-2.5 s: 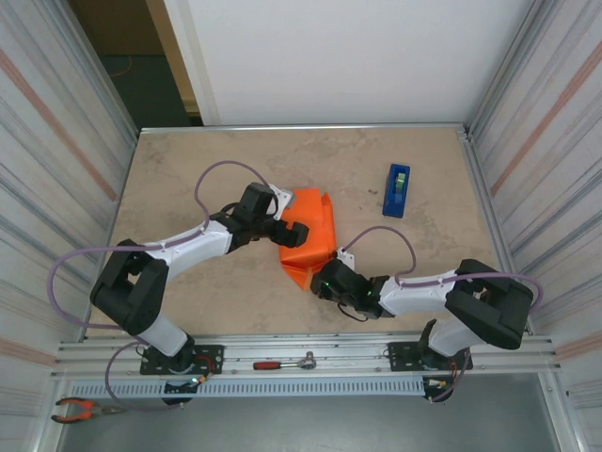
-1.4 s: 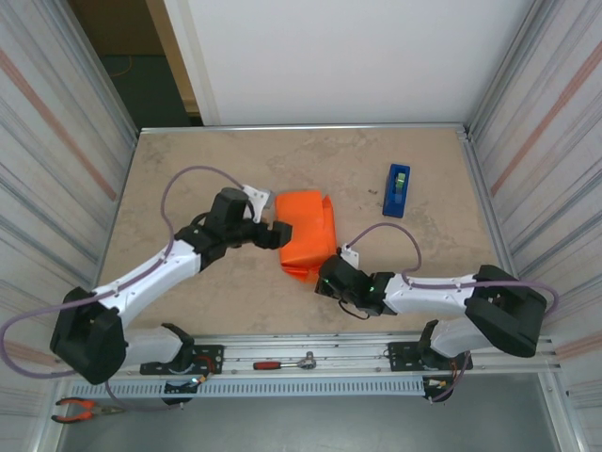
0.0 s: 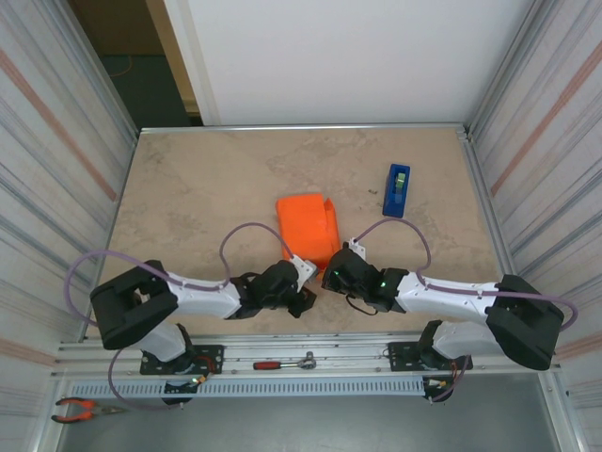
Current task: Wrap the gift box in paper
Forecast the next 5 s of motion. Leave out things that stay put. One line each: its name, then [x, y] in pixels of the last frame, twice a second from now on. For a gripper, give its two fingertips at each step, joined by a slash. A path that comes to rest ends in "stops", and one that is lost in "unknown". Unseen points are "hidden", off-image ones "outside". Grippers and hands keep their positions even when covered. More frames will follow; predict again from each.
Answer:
robot's left gripper: [314, 296]/[316, 297] [307, 277]/[308, 278] [304, 273]/[306, 274] [300, 265]/[305, 268] [288, 226]/[311, 246] [296, 236]/[309, 266] [299, 238]/[310, 268] [300, 241]/[309, 266] [302, 244]/[308, 261] stops
robot's right gripper: [327, 273]/[327, 273] [335, 264]/[347, 270] [329, 283]/[329, 283] [321, 270]/[322, 270] [320, 265]/[321, 265] [323, 263]/[324, 263] [323, 261]/[323, 261] [321, 260]/[322, 260] [322, 260]/[323, 260] [342, 241]/[342, 241] [360, 242]/[360, 242]

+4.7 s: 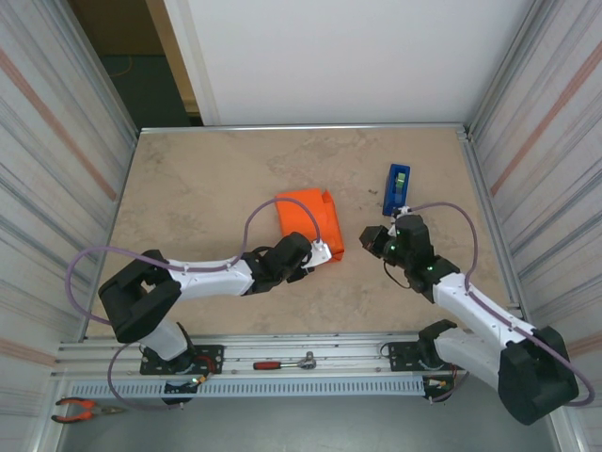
robot's right gripper: [361, 233]/[361, 233] [355, 246]/[355, 246] [386, 191]/[396, 203] [410, 179]/[416, 191] [400, 187]/[404, 194] [397, 187]/[400, 194] [399, 190]/[400, 195] [400, 194]/[400, 194] [400, 186]/[400, 186] [398, 204]/[398, 205] [398, 210]/[398, 210]

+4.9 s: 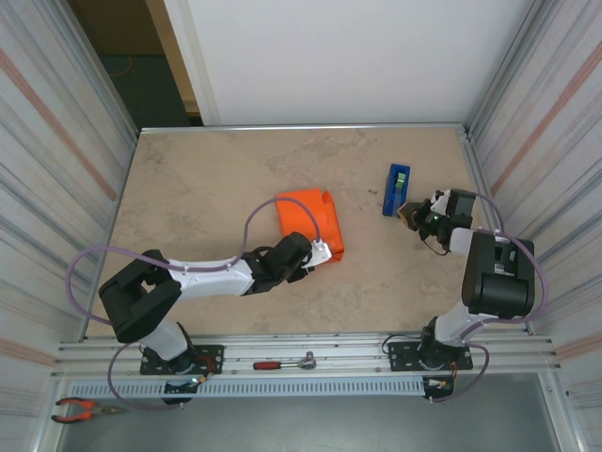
robot's right gripper: [398, 209]/[398, 210] [396, 209]/[396, 210] [388, 214]/[388, 214] [362, 233]/[363, 233] [341, 262]/[342, 262] [332, 256]/[332, 256] [326, 255]/[327, 255] [324, 255]/[324, 255] [322, 253]/[323, 253] stops

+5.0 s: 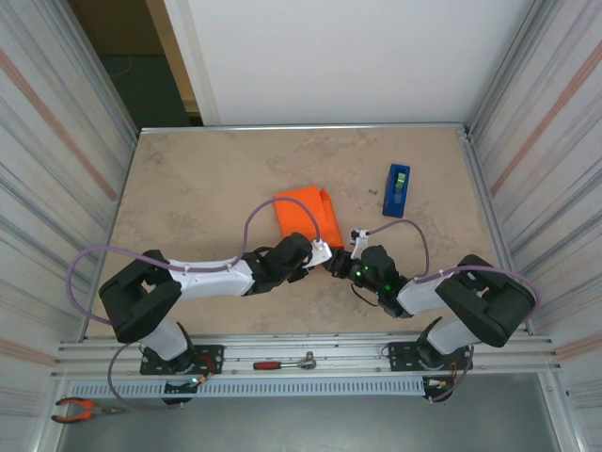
robot's right gripper: [321, 251]/[325, 251] [319, 250]/[325, 251] [319, 251]/[326, 252] [320, 252]/[327, 253] [339, 250]/[344, 251] [327, 261]/[327, 261] [320, 259]/[320, 259] [320, 257]/[320, 257] [324, 255]/[325, 255] [322, 252]/[322, 252] [326, 248]/[326, 248]

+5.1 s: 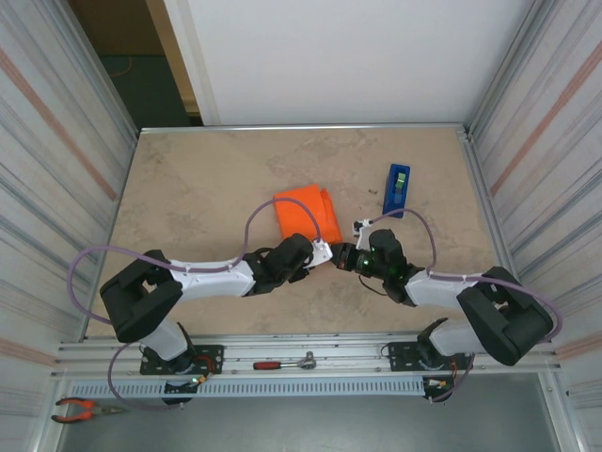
gift box in orange paper: [308, 224] [308, 224] [308, 223] [307, 227] [309, 229] [308, 228] [308, 229] [309, 229] [313, 219] [310, 230] [309, 236]
robot's left gripper: [304, 246]/[309, 257] [304, 246]/[309, 257] [304, 246]/[309, 257] [300, 241]/[309, 261] [264, 207]/[286, 220] [253, 206]/[276, 207] [271, 210]/[292, 204] [291, 206]/[291, 206] [306, 191]/[307, 191] [292, 220]/[292, 220] [258, 213]/[282, 222]
robot's right gripper: [325, 248]/[326, 248] [324, 246]/[324, 246] [321, 244]/[322, 244] [331, 255]/[331, 255] [330, 271]/[330, 271] [319, 260]/[319, 260] [339, 250]/[363, 258] [360, 242]/[385, 255] [361, 225]/[384, 239] [354, 237]/[374, 243] [331, 232]/[358, 233]

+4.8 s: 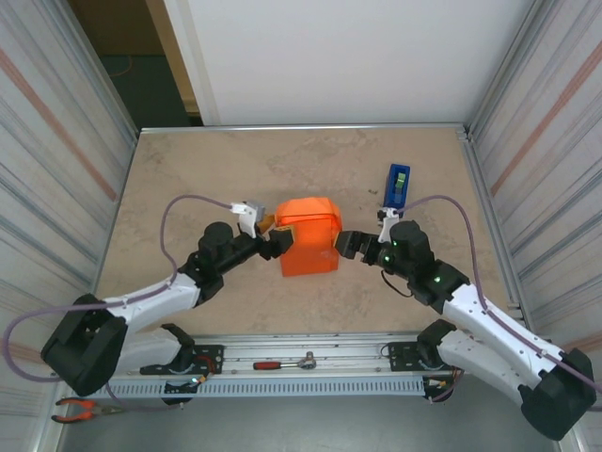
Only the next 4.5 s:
gift box in orange paper: [309, 236] [309, 236] [308, 236] [307, 236] [306, 235] [305, 234] [301, 239] [296, 241] stops
robot's left gripper: [276, 217]/[294, 227] [249, 212]/[274, 220] [270, 217]/[296, 227] [267, 213]/[293, 219] [272, 211]/[290, 216] [287, 211]/[287, 211] [274, 218]/[289, 223] [243, 212]/[268, 217] [263, 222]/[284, 227] [259, 227]/[272, 229]
robot's right gripper: [338, 236]/[363, 239] [324, 228]/[353, 228] [325, 227]/[355, 227] [325, 227]/[355, 227] [316, 222]/[344, 220] [319, 225]/[334, 224] [326, 227]/[327, 227] [325, 227]/[325, 227] [323, 228]/[323, 228] [319, 234]/[353, 237]

